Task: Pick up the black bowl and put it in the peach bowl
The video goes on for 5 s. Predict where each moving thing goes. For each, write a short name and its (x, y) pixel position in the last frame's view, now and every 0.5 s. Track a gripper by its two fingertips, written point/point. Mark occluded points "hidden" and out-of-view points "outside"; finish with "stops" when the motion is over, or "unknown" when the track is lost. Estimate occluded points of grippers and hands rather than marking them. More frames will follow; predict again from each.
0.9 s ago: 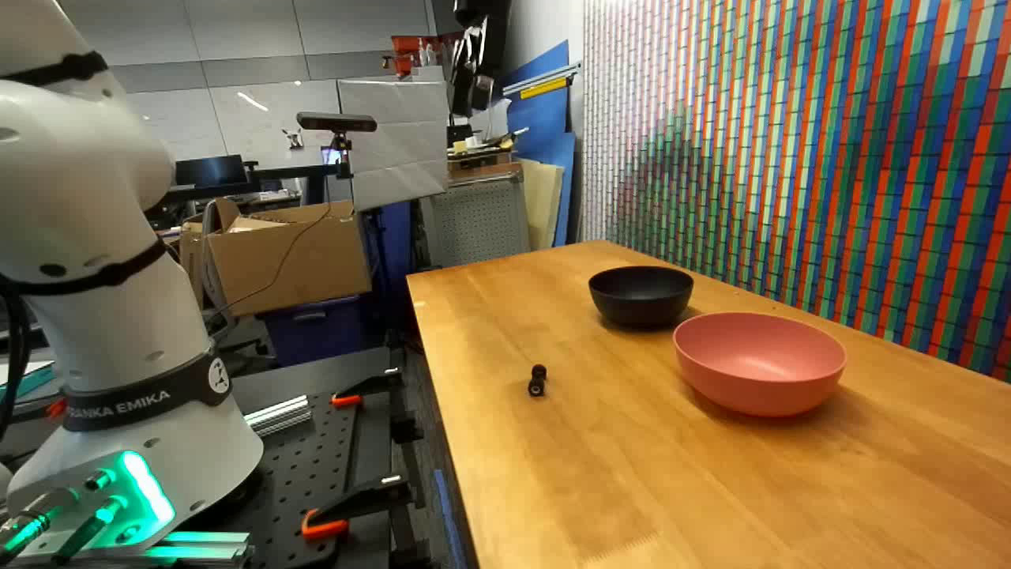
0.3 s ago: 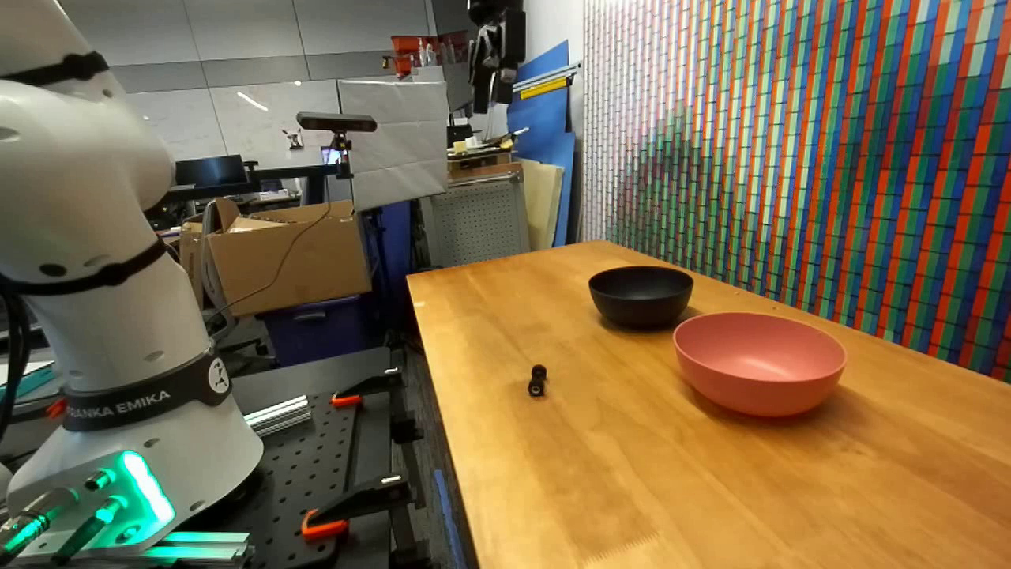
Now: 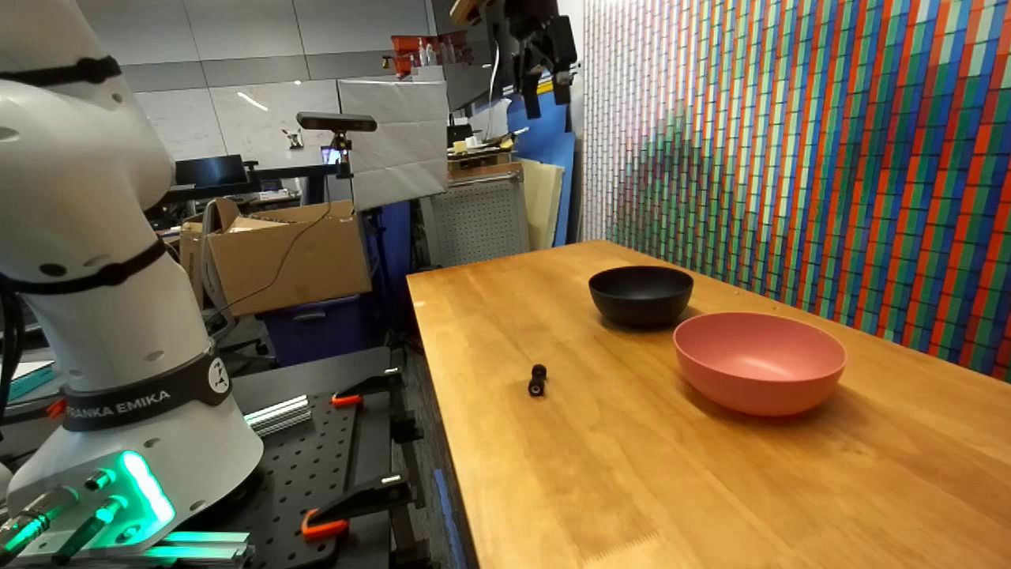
black bowl: (641, 296) (641, 296) (641, 296) (641, 296) (645, 293) (649, 290) (670, 271) (737, 228) (754, 243) (744, 277) (753, 332)
gripper: (566, 104)/(538, 119) (602, 172)/(573, 180) (611, 232)/(582, 234) (611, 271)/(582, 271) (611, 292)/(597, 292) (610, 292)/(608, 292) (632, 271)/(631, 271) (704, 223)/(702, 224) (709, 243)/(706, 243) (694, 271)/(692, 272) (722, 277)/(698, 281)

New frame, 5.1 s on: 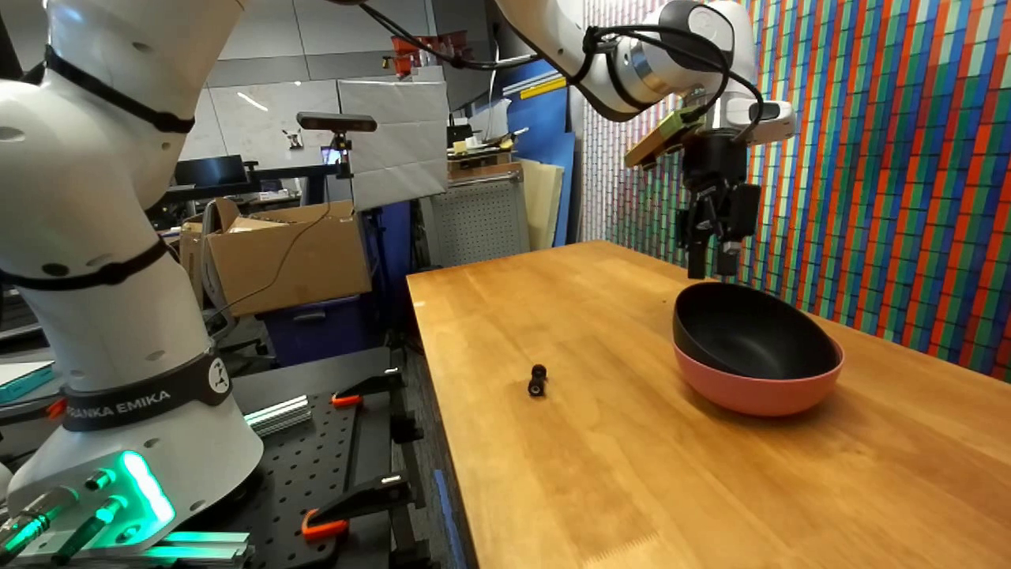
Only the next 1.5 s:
gripper: (727, 276)/(699, 280) (759, 187)/(708, 201) (776, 80)/(712, 97) (788, 66)/(720, 82)

